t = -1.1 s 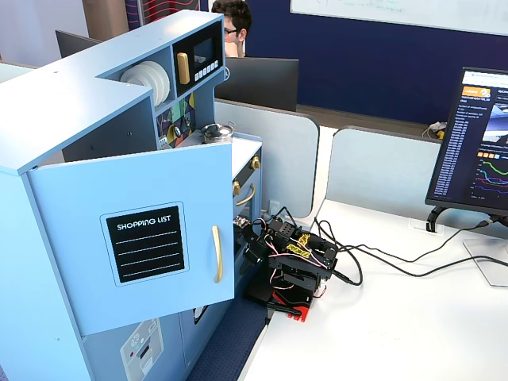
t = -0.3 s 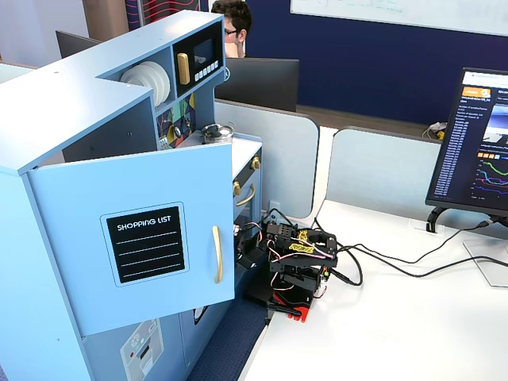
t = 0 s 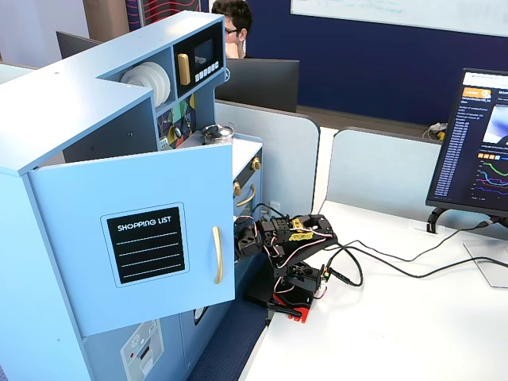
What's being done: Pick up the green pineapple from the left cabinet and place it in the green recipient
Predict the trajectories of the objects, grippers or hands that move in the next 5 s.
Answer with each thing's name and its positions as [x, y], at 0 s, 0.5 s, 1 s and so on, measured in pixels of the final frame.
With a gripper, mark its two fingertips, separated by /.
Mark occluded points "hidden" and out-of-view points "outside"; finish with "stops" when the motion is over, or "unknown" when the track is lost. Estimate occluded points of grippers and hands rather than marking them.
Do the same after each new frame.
black robot gripper: [205, 265]/[203, 260] [189, 246]/[188, 240] [178, 248]/[177, 233] [169, 246]/[168, 234] [161, 244]/[160, 235] [158, 239]/[157, 232] [164, 229]/[164, 223] [188, 199]/[188, 193] [191, 167]/[194, 162] [165, 148]/[170, 144] [161, 151]/[171, 143]

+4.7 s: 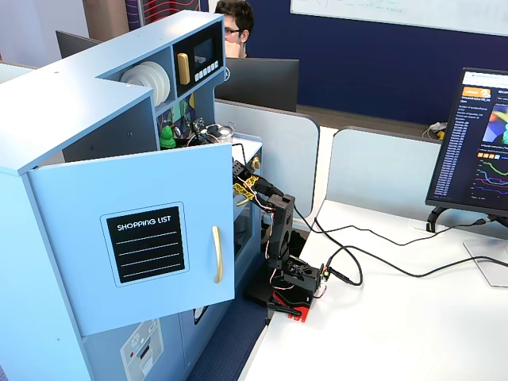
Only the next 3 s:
black robot gripper: [164, 150]/[168, 145] [160, 152]/[173, 142] [178, 185]/[186, 177] [196, 219]/[199, 212] [214, 252]/[213, 247] [227, 277]/[225, 273] [229, 279]/[225, 275]

